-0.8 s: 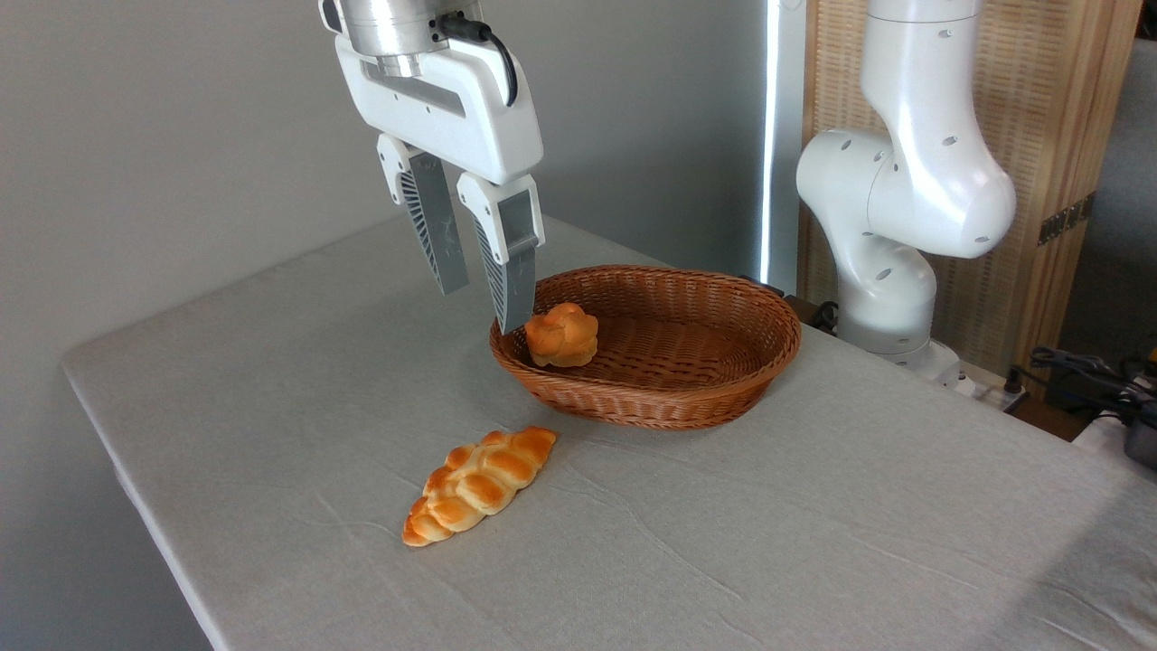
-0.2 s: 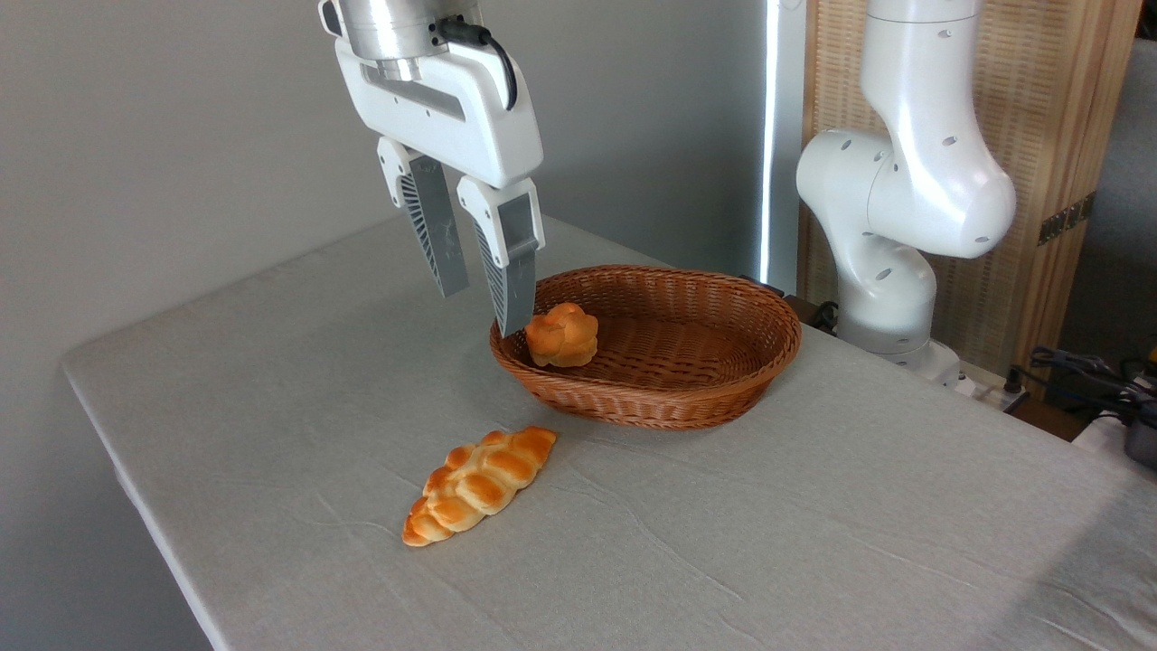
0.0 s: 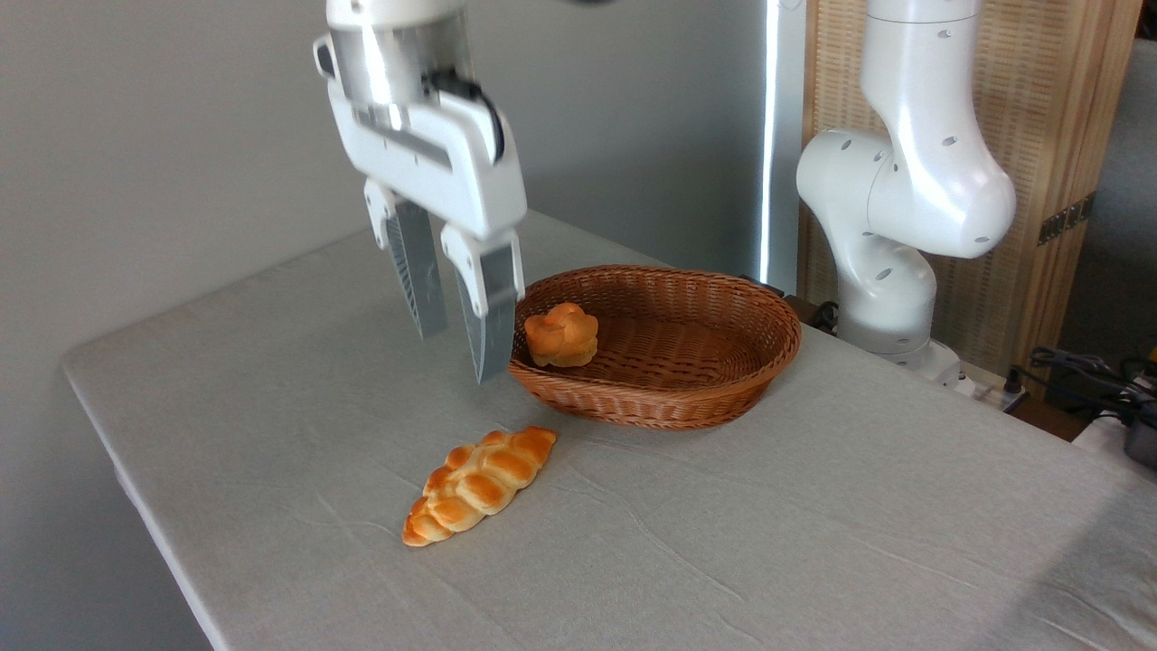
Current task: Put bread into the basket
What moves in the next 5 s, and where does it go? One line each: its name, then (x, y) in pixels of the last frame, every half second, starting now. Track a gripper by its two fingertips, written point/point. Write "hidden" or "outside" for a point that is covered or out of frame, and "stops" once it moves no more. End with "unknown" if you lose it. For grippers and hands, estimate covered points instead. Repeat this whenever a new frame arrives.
braided bread loaf: (477, 485) (477, 485) (477, 485) (477, 485) (476, 485) (477, 486) (537, 387) (626, 320) (671, 321) (667, 331) (689, 361)
robot gripper: (432, 335)/(492, 380) (454, 414)/(517, 453) (461, 445)/(524, 486) (466, 450)/(523, 488) (475, 452)/(521, 487) (479, 451)/(517, 482) (539, 353)/(567, 372) (628, 292)/(649, 303) (671, 300)/(690, 310) (655, 305)/(681, 320) (621, 288)/(671, 322)

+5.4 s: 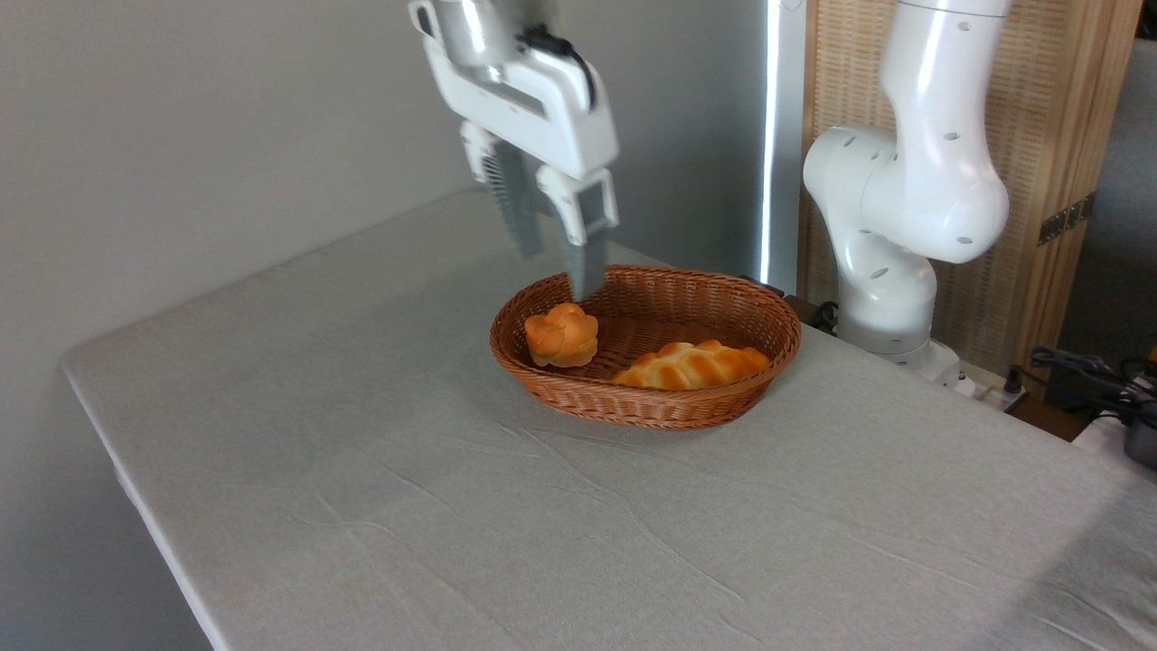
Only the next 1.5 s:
robot gripper: (532, 255)/(586, 298) (499, 269)/(557, 313) (467, 283)/(528, 327) (441, 295)/(504, 338)

